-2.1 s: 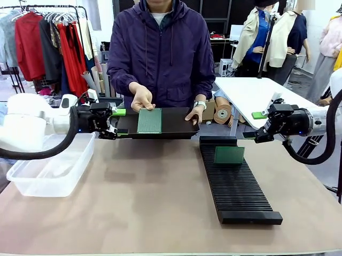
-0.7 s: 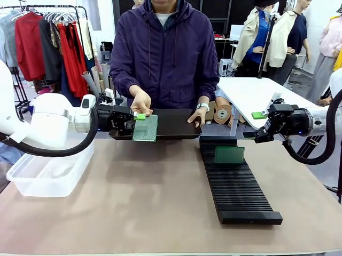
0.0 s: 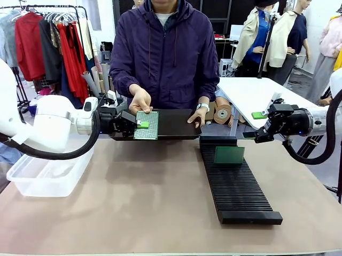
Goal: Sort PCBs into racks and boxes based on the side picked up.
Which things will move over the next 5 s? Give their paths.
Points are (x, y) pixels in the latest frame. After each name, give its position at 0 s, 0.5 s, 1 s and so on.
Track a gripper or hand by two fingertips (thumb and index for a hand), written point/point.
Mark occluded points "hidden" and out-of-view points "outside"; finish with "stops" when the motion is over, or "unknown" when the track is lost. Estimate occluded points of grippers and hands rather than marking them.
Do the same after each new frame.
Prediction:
green circuit board: (146, 125) (146, 125) (146, 125) (146, 125) (146, 125) (146, 125) (145, 125) (128, 121) (103, 124) (82, 132) (75, 137)
black tray: (156, 124) (156, 124) (156, 124) (157, 124) (150, 121) (148, 120) (150, 121) (151, 122) (154, 122) stops
hand on the left: (148, 112)/(143, 115) (148, 112)/(143, 115) (144, 112)/(139, 116) (139, 113)/(135, 116) (117, 112)/(111, 117) (116, 110)/(110, 115) (117, 111)/(110, 116) (118, 111)/(112, 117) (119, 114)/(112, 119) (118, 118)/(113, 120) (118, 119)/(111, 120)
hand on the right: (188, 122)/(196, 127) (188, 122)/(196, 127) (188, 122)/(196, 127) (188, 121)/(196, 126) (183, 119)/(191, 124) (181, 118)/(189, 123) (183, 119)/(191, 124) (184, 119)/(192, 125) (187, 121)/(195, 126) stops
robot's left gripper: (150, 125)/(150, 126) (150, 125)/(150, 126) (150, 125)/(150, 126) (150, 125)/(150, 126) (150, 125)/(150, 126) (150, 125)/(150, 126) (150, 126)/(150, 126) (133, 118)/(133, 118) (109, 125)/(108, 126) (81, 135)/(80, 135) (64, 140)/(63, 140)

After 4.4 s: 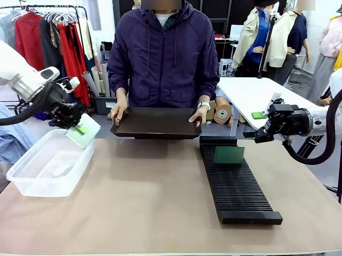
green circuit board: (83, 131) (76, 136) (69, 141) (62, 146) (64, 152) (66, 156) (67, 159) (67, 162) (67, 167) (66, 170) (65, 171)
robot's left gripper: (86, 133)/(86, 133) (66, 140)/(65, 140) (63, 141)/(62, 141) (64, 148)/(63, 148) (66, 155)/(65, 155) (68, 158)/(67, 158) (69, 162)/(68, 162) (70, 164)/(69, 164) (73, 163)/(65, 164) (71, 156)/(54, 159) (69, 147)/(49, 150)

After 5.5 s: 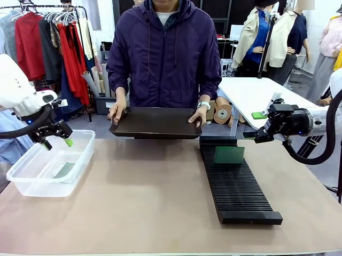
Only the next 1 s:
robot's left gripper: (71, 147)/(51, 150) (79, 137)/(63, 144) (78, 117)/(72, 131)

